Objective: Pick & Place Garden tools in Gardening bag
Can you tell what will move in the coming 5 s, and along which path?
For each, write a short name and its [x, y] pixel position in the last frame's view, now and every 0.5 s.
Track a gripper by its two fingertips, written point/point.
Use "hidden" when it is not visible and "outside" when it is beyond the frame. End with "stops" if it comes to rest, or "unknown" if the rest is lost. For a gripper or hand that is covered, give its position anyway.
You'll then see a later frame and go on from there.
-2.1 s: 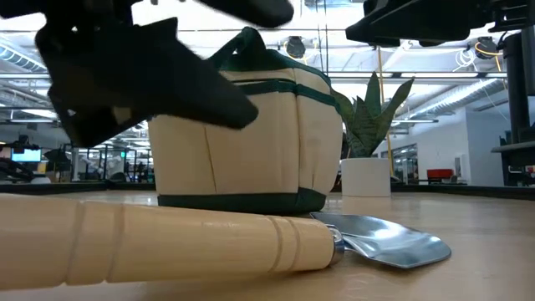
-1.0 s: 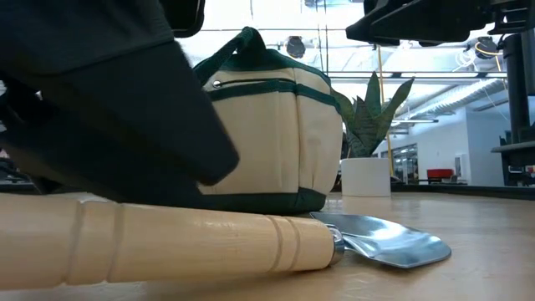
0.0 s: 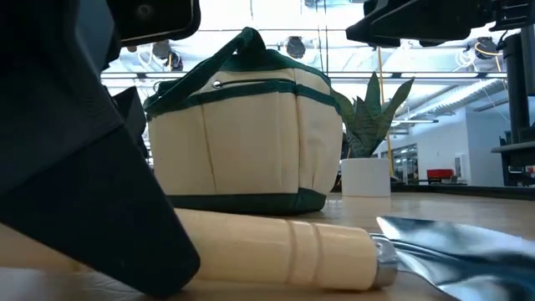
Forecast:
wooden-handled metal trowel: [274, 255] [233, 164] [192, 73] [159, 0] hidden hidden hidden [280, 2] [183, 13] hidden hidden
beige and green gardening bag: [245, 132] [243, 129] [241, 127] [238, 124] [227, 121] [216, 118] stops
robot's left gripper: outside [189, 276]/[180, 284] [183, 110]/[174, 106] outside outside outside outside outside outside outside outside
robot's right gripper: [371, 22]/[349, 29] [371, 22]/[349, 29] [368, 15]/[347, 27] [364, 3]/[346, 25] [364, 2]/[347, 26] [364, 2]/[347, 26] [364, 3]/[347, 25] [365, 4]/[346, 25] [365, 4]/[346, 24] [365, 4]/[346, 24] outside/[344, 17]

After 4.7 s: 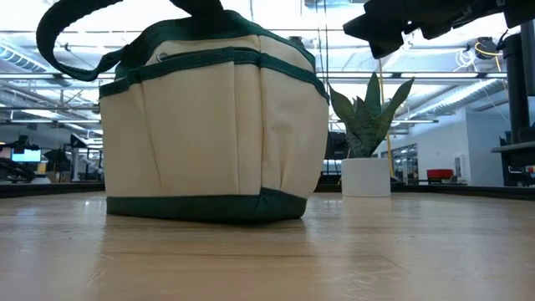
beige and green gardening bag: [214, 118] [214, 118] [214, 118] [214, 118] [215, 118] [222, 118] [228, 118] [235, 119] [242, 120] [254, 121] [268, 122]
robot's left gripper: outside outside outside [160, 25]/[153, 24] [189, 44]/[182, 45] [203, 65]/[196, 67] [207, 67]/[200, 71] [217, 67]/[210, 71] [225, 55]/[218, 60] [238, 53]/[232, 58] [229, 78]/[226, 81]
robot's right gripper: [364, 3]/[346, 23] outside/[344, 17] outside/[344, 17] outside/[344, 18] outside/[344, 18] outside/[344, 18] [328, 19]/[320, 36] [281, 45]/[281, 53] [273, 69]/[274, 76] [280, 85]/[280, 85] [292, 95]/[292, 95]

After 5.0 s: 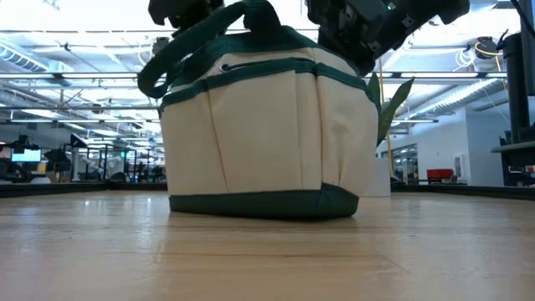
beige and green gardening bag: [267, 122] [282, 124] [284, 124] [286, 125] [288, 126] [290, 128] [291, 128] [283, 127] [273, 128] stops
robot's left gripper: [231, 76]/[227, 79] [223, 90]/[222, 89] [222, 94]/[222, 92] [221, 87]/[220, 86] [217, 104]/[217, 105] [216, 108]/[216, 108] [216, 102]/[216, 102] [212, 101]/[212, 101] [206, 98]/[206, 98] stops
robot's right gripper: [290, 93]/[290, 93] [305, 105]/[305, 105] [308, 107]/[308, 107] [307, 106]/[307, 107] [307, 107]/[307, 107] [312, 117]/[312, 118] [306, 123]/[306, 124] [306, 88]/[303, 96] [320, 61]/[319, 74] [314, 107]/[316, 115] [312, 97]/[313, 105]

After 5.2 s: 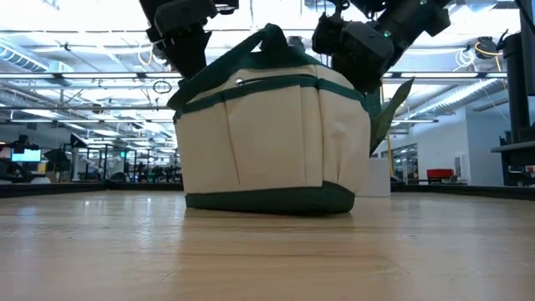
beige and green gardening bag: [273, 127] [273, 128] [285, 135] stops
robot's left gripper: [209, 97]/[209, 97] [210, 96]/[210, 97] [223, 90]/[225, 90] [234, 87]/[235, 87] [236, 90]/[237, 90] [238, 89]/[240, 89] [245, 85]/[247, 85] [246, 86]/[247, 86] [246, 87]/[247, 87] [254, 81]/[259, 81] [257, 78]/[263, 78]
robot's right gripper: [312, 115]/[313, 122] [312, 122]/[312, 122] [311, 103]/[311, 103] [314, 101]/[314, 102] [315, 100]/[313, 103] [319, 78]/[317, 84] [346, 58]/[341, 67] [376, 45]/[370, 59] [396, 41]/[388, 58] [453, 50]/[445, 70] outside

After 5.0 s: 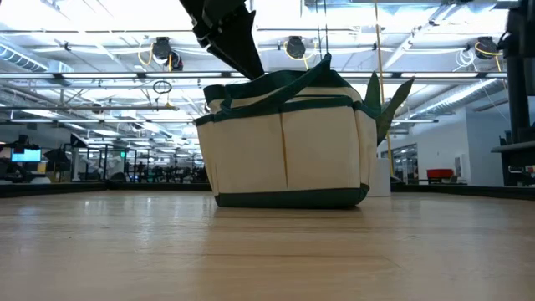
robot's left gripper: [257, 78]/[263, 78] [268, 71]/[273, 70] [275, 65]/[280, 65] [275, 66]/[280, 66] [279, 63]/[284, 62] stops

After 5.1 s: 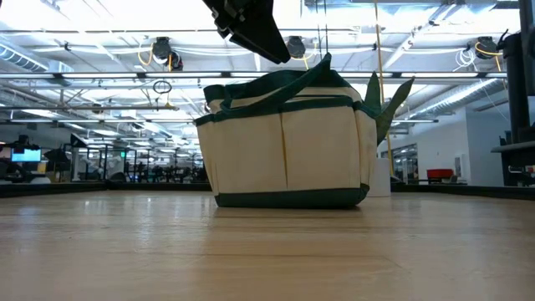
green-handled pruning shears: hidden [530, 180] [520, 172] [504, 146] [478, 130] [445, 112] [413, 95] [390, 75] [376, 49] [356, 28] [335, 9]
robot's left gripper: [282, 60]/[288, 59] [282, 61]/[288, 60] [282, 61]/[287, 60] [281, 61]/[287, 60] [281, 61]/[287, 60] [281, 61]/[287, 61] [281, 61]/[286, 61] [280, 62]/[286, 61] [277, 65]/[282, 64] [265, 47]/[270, 45] [268, 36]/[273, 34]
robot's right gripper: outside outside outside outside [471, 128]/[469, 130] [436, 119]/[435, 121] [408, 101]/[407, 103] [383, 74]/[382, 77] [370, 53]/[369, 56] outside/[353, 3] outside

